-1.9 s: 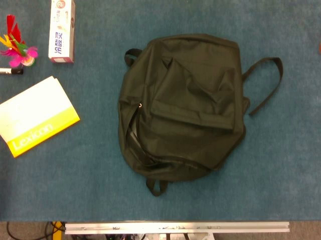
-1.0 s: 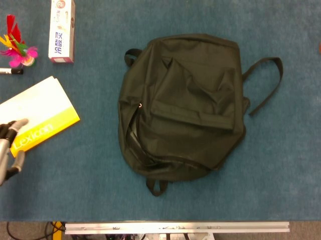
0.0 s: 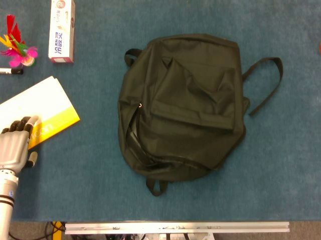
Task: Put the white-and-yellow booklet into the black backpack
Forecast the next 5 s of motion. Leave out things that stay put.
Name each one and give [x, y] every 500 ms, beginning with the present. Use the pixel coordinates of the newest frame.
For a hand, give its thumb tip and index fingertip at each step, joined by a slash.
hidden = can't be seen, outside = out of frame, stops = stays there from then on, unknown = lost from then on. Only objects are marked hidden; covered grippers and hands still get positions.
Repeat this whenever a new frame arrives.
white-and-yellow booklet: [34, 116] [33, 116] [32, 116] [31, 114] [29, 112] [29, 110] [31, 109] [40, 109] [58, 112] [55, 116] [48, 121]
left robot hand: [35, 152]/[38, 117] [37, 150]/[40, 114] [38, 146]/[39, 111] [35, 140]/[36, 109] [33, 134]/[32, 110] [32, 131]/[33, 119] [34, 130]/[34, 124] [41, 131]/[42, 127] [50, 132]/[50, 129] [41, 137]/[42, 134] [33, 143]/[33, 140]
right robot hand: outside outside outside outside outside outside outside outside outside [272, 170]/[252, 132] [242, 172]/[222, 137]

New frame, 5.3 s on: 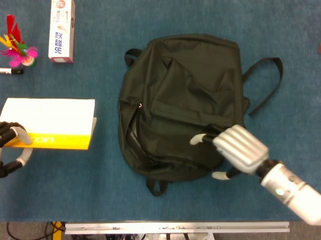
white-and-yellow booklet: [45, 124] [44, 125] [46, 126] [55, 127] [85, 137] [128, 144] [163, 146] [172, 128] [166, 110] [166, 106] [173, 109]
left robot hand: [29, 146]/[29, 143] [28, 148]/[28, 145] [30, 148]/[30, 145] [36, 149]/[36, 146] [61, 156]/[61, 152] [101, 158]/[102, 154] [136, 154]/[137, 150] [150, 133]/[150, 129] [147, 120]/[147, 116] [148, 118]/[148, 114] [161, 121]/[162, 117]
right robot hand: [213, 175]/[191, 143] [190, 163]/[174, 138] [198, 136]/[183, 118] [200, 111]/[192, 107] [203, 90]/[195, 85] [196, 78]/[189, 73] [188, 75]/[180, 70] [188, 79]/[180, 75] stops

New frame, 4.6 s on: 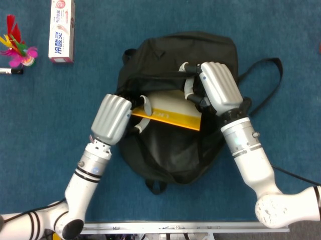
white-and-yellow booklet: [167, 106] [174, 110] [182, 111] [181, 109] [175, 112] [172, 115] [171, 117] [172, 116] [170, 119] [169, 122] [168, 122]
left robot hand: [148, 119]/[149, 115] [164, 121]/[165, 118] [177, 124]/[181, 121] [175, 127]/[183, 98] [166, 132]/[173, 88] [159, 135]/[171, 91] [155, 137]/[172, 95] [158, 135]/[176, 91] [142, 138]/[157, 93] [115, 141]/[130, 93] [85, 136]/[96, 85]
right robot hand: [190, 77]/[181, 71] [188, 79]/[179, 73] [190, 77]/[181, 71] [193, 74]/[183, 67] [198, 70]/[189, 62] [200, 71]/[191, 64] [201, 73]/[192, 67] [203, 74]/[194, 68] [207, 79]/[198, 72] [202, 103]/[192, 85] [198, 129]/[189, 84]

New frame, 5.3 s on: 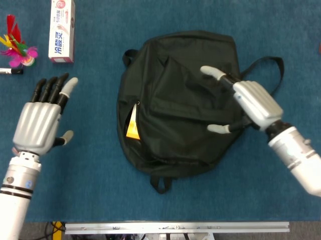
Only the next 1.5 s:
left robot hand: [71, 132]/[76, 79] [38, 125]/[32, 72] [9, 127]/[5, 76] outside
right robot hand: [208, 127]/[201, 69] [271, 118]/[269, 69] outside outside

